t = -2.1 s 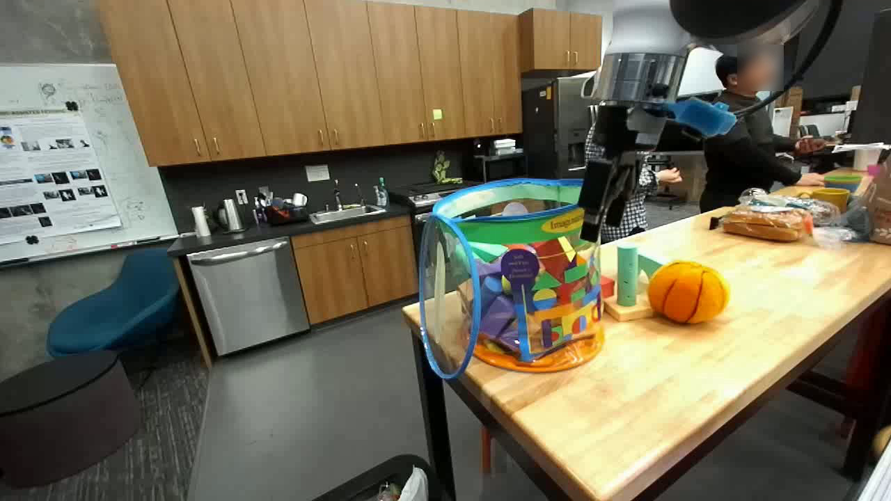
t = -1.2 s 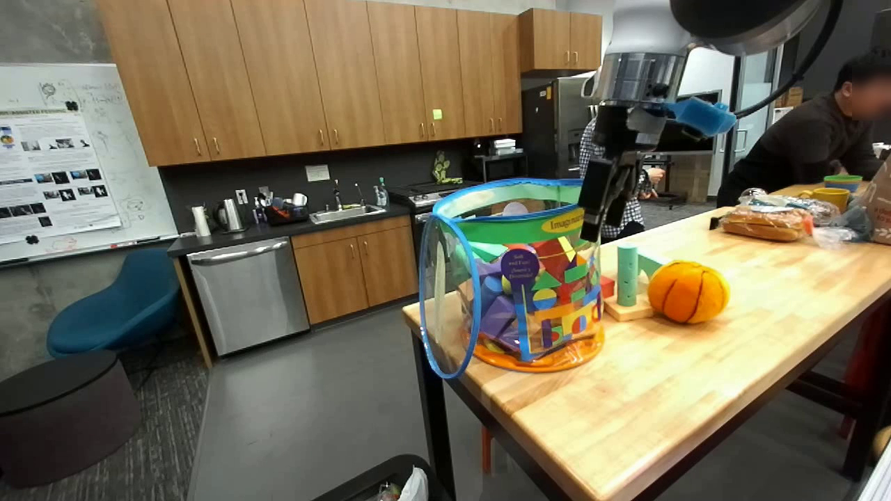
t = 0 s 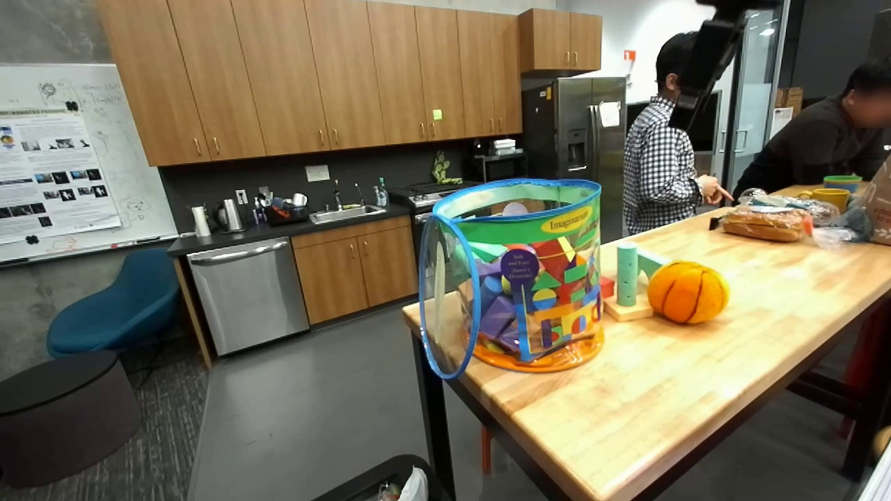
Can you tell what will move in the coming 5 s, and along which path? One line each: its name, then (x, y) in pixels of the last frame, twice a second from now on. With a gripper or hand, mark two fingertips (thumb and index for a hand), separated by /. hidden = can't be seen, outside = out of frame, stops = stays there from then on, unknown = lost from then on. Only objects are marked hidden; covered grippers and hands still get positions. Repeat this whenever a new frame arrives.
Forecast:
hand of person in checkered shirt on the left: (720, 188)/(732, 199) (718, 184)/(728, 199) (724, 189)/(734, 201) (731, 192)/(740, 201) (738, 189)/(748, 196) (714, 202)/(724, 208) stops
hand of person in checkered shirt on the right: (710, 178)/(718, 182) (711, 176)/(720, 181) (714, 176)/(722, 182) (718, 178)/(727, 183) (727, 182)/(737, 186) (838, 154)/(859, 143) (873, 155)/(887, 141) (878, 156)/(890, 142) stops
gripper: (689, 112)/(675, 129) (693, 87)/(679, 102) (677, 60)/(663, 72) (590, 29)/(577, 41) (530, 69)/(519, 81) (506, 155)/(497, 172) (529, 242)/(518, 265) (530, 246)/(514, 269) (522, 264)/(497, 280) (513, 287)/(482, 297) (508, 294)/(488, 301)

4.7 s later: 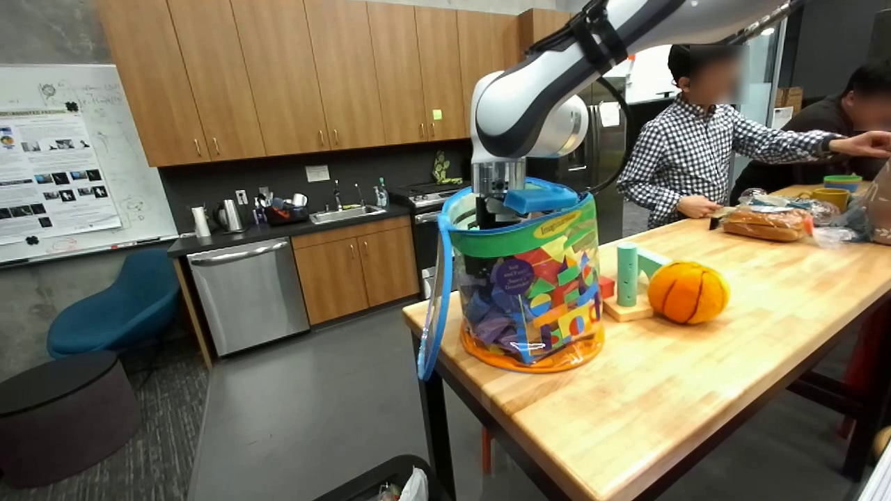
hand of person in checkered shirt on the left: (713, 205)/(723, 210) (713, 205)/(723, 210) (714, 205)/(724, 210) (714, 206)/(724, 211) (713, 202)/(723, 207) (717, 192)/(723, 203) (723, 188)/(728, 199) (715, 203)/(723, 209) stops
hand of person in checkered shirt on the right: (881, 153)/(890, 142) (881, 152)/(890, 141) (883, 152)/(890, 142) (883, 153)/(890, 143) (826, 145)/(835, 143) (743, 161)/(750, 169) (735, 172)/(743, 181) (736, 191)/(743, 199) (732, 197)/(741, 203) stops
gripper: (510, 291)/(485, 300) (506, 297)/(491, 302) (516, 261)/(507, 266) (560, 157)/(554, 161) (605, 69)/(599, 72) (609, 64)/(599, 69) (605, 59)/(590, 67) (557, 78)/(542, 89) (535, 139)/(523, 155) (541, 200)/(533, 220) (546, 234)/(538, 257)

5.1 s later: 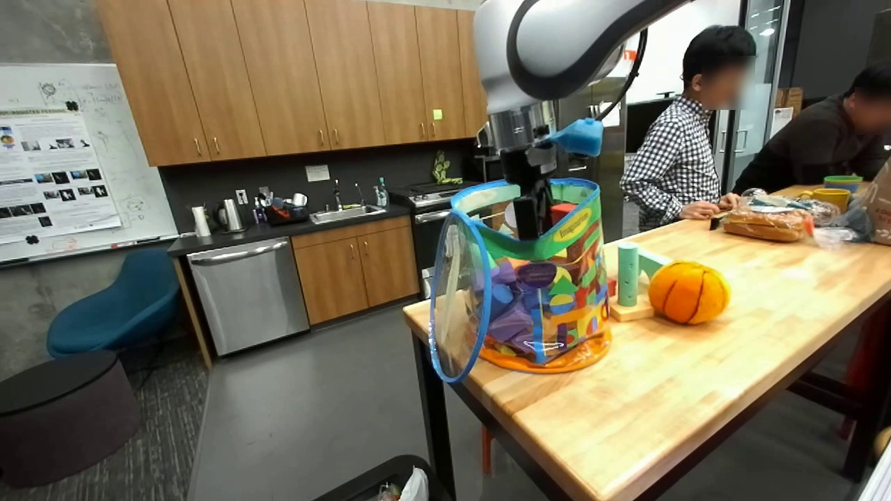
gripper: (547, 238)/(539, 261) (548, 249)/(538, 273) (556, 267)/(539, 291) (571, 252)/(550, 272) (573, 249)/(552, 269) (571, 249)/(550, 268) (580, 261)/(559, 280) (584, 267)/(562, 286) (581, 270)/(570, 282) stops

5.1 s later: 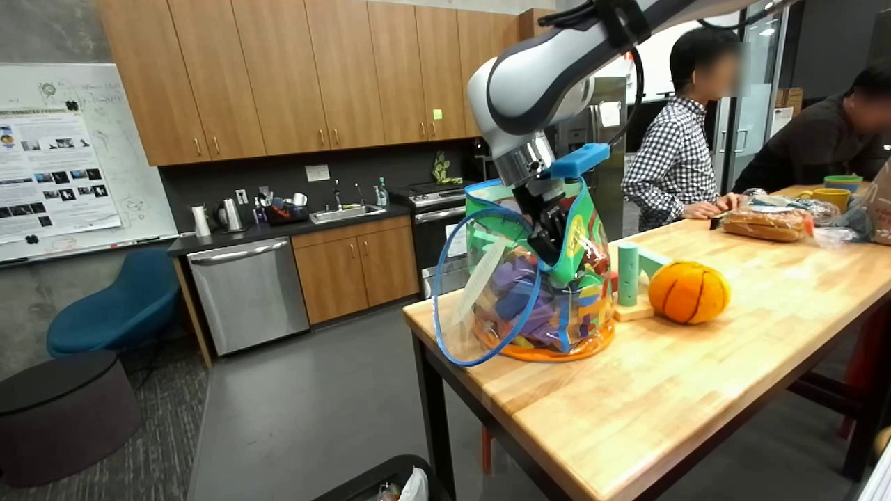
gripper: (579, 273)/(572, 281) (580, 272)/(571, 281) (576, 263)/(559, 283) (576, 270)/(554, 295) (577, 278)/(555, 305) (578, 283)/(561, 303) (575, 283)/(561, 303) (587, 192)/(577, 210) (644, 57)/(635, 76) (655, 37)/(646, 60) (655, 37)/(646, 60)

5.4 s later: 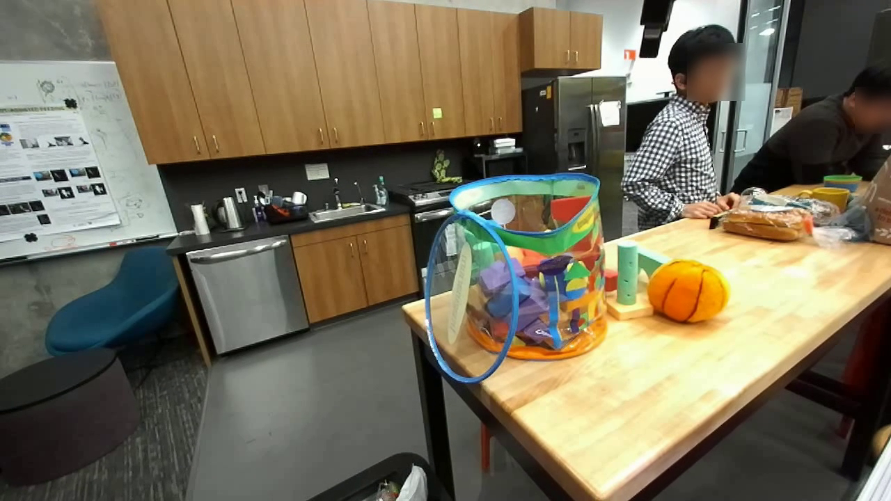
hand of person in checkered shirt on the left: (714, 205)/(723, 210) (714, 205)/(723, 211) (714, 206)/(723, 211) (716, 204)/(724, 210) (720, 199)/(730, 205) (725, 194)/(735, 201) (742, 177)/(749, 186) (741, 190)/(749, 197) stops
hand of person in checkered shirt on the right: (725, 198)/(735, 203) (725, 198)/(735, 204) (725, 199)/(735, 204) (726, 197)/(736, 203) (730, 193)/(737, 200) (733, 188)/(739, 196) (744, 174)/(750, 181) (755, 181)/(768, 187) (753, 188)/(766, 194) stops

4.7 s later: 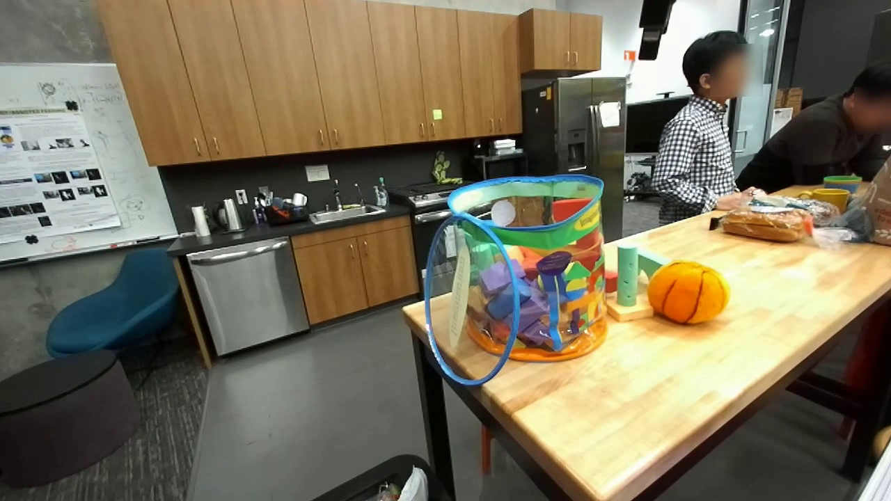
gripper: (655, 37)/(646, 60) (655, 37)/(646, 60) (655, 37)/(646, 60) (655, 37)/(646, 60) (655, 37)/(646, 60) (655, 37)/(646, 60) (655, 37)/(646, 60) (655, 37)/(646, 61) (641, 44)/(635, 57) (602, 4)/(591, 31) (556, 23)/(549, 51)

